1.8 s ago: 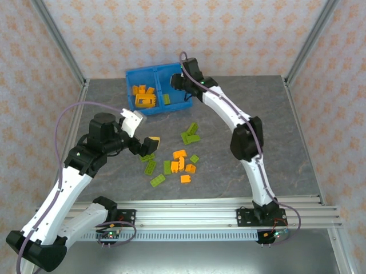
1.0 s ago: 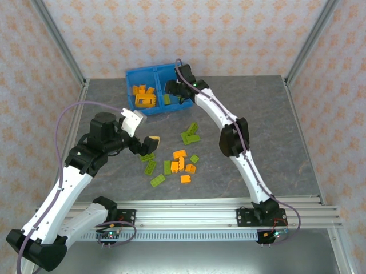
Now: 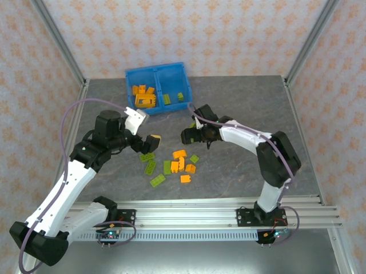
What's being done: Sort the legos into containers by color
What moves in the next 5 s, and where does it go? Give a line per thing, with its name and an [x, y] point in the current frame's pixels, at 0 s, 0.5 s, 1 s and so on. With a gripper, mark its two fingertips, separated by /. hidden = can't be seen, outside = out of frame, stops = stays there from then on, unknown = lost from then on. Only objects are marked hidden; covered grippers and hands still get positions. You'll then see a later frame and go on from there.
long green brick: [193, 139] [193, 139] hidden hidden hidden [177, 98] [179, 100] stops
robot's right gripper: [185, 139]/[203, 137] [186, 142]/[201, 140] [189, 141]/[200, 140] [189, 121]/[199, 121] [166, 84]/[176, 85] [167, 91]/[179, 93] [167, 86]/[182, 89] [187, 110]/[204, 116] [187, 127]/[200, 132] [191, 130]/[199, 133] [193, 113]/[200, 115]

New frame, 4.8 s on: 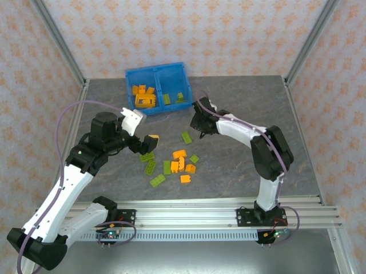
long green brick: [186, 138] [186, 138] [186, 138] [186, 138] [186, 138] [186, 138] [186, 138] hidden hidden hidden [172, 94]
robot's right gripper: [195, 123]/[202, 126] [171, 89]/[178, 90] [167, 91]/[173, 92] [166, 83]/[176, 85] [179, 90]/[191, 91] [177, 135]/[193, 132] [183, 141]/[193, 138] [187, 138]/[194, 136] [173, 84]/[180, 84] [169, 81]/[176, 81] [168, 78]/[178, 79]

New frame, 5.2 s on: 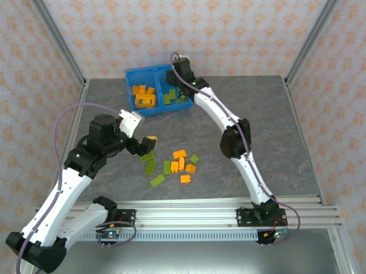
small green brick: [194, 159] [194, 159] [194, 159] [195, 159] [195, 159] hidden hidden hidden [178, 97] stops
robot's left gripper: [137, 124]/[155, 137] [138, 124]/[156, 137] [140, 125]/[157, 138] [140, 125]/[157, 138] [140, 125]/[157, 138] [139, 125]/[157, 138] [137, 124]/[155, 138] [138, 124]/[155, 138] [133, 124]/[153, 134] [138, 128]/[159, 127] [166, 162]/[178, 164]
robot's right gripper: [169, 75]/[180, 75] [195, 109]/[208, 111] [188, 153]/[206, 149] [189, 161]/[202, 156] [195, 158]/[200, 156] [187, 124]/[193, 123] [169, 77]/[175, 77] [170, 82]/[175, 83] [170, 73]/[180, 74] [195, 101]/[213, 102] [201, 117]/[220, 118]

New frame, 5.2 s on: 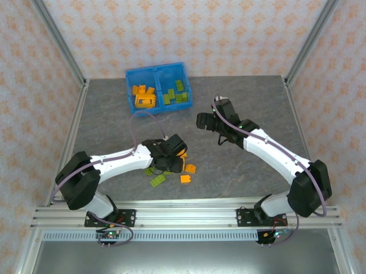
long green brick: [167, 167] [167, 167] [167, 168] hidden hidden hidden hidden [168, 148] [165, 148] stops
robot's left gripper: [167, 165]/[178, 167] [171, 166]/[180, 168] [171, 165]/[178, 166] [172, 165]/[178, 167] [170, 144]/[176, 146] [167, 149]/[173, 151] [169, 146]/[177, 148] [171, 145]/[179, 147] [173, 145]/[180, 147] [173, 120]/[179, 121] [143, 85]/[148, 84]
robot's right gripper: [201, 118]/[220, 120] [203, 120]/[222, 121] [204, 120]/[223, 121] [204, 120]/[223, 122] [205, 120]/[224, 122] [208, 117]/[227, 120] [209, 118]/[228, 121] [209, 119]/[228, 121] [209, 119]/[229, 121] [210, 119]/[230, 122] [211, 120]/[232, 123]

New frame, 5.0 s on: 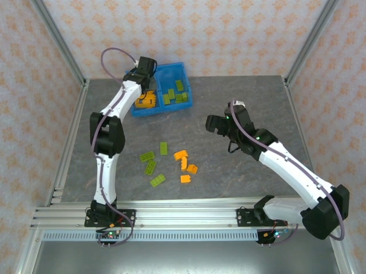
wide rounded orange brick: [180, 155] [180, 155] [180, 155] [180, 155] [181, 155] [184, 155] [187, 155] [187, 156] [186, 157] [180, 157] [176, 154]
robot's left gripper: [143, 85]/[148, 84] [141, 91]/[148, 90] [140, 92]/[150, 89] [172, 148]/[182, 149] [178, 164]/[188, 165] [178, 164]/[190, 166] [181, 162]/[187, 164] [179, 153]/[193, 159] [187, 149]/[197, 156] [184, 153]/[190, 157] [183, 149]/[188, 152]

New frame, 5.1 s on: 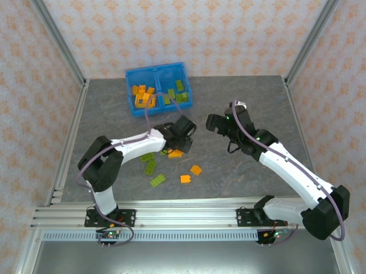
wide rounded orange brick: [175, 154] [175, 154] [175, 154] [175, 154] [175, 154] [175, 154] [174, 152] [156, 105] [143, 89] [143, 91] [143, 94]
robot's left gripper: [182, 142]/[187, 144] [144, 83]/[150, 83] [138, 83]/[150, 82] [132, 84]/[146, 79] [120, 126]/[142, 125] [125, 131]/[146, 135] [126, 132]/[147, 138] [126, 130]/[146, 139] [124, 129]/[144, 138] [124, 130]/[145, 137] [133, 136]/[152, 137]
robot's right gripper: [212, 119]/[233, 124] [212, 119]/[232, 124] [212, 119]/[232, 124] [199, 127]/[219, 127] [173, 151]/[185, 138] [174, 160]/[181, 149] [177, 156]/[179, 152] [151, 98]/[156, 97] [142, 97]/[146, 97] [138, 97]/[148, 96] [153, 87]/[166, 87]

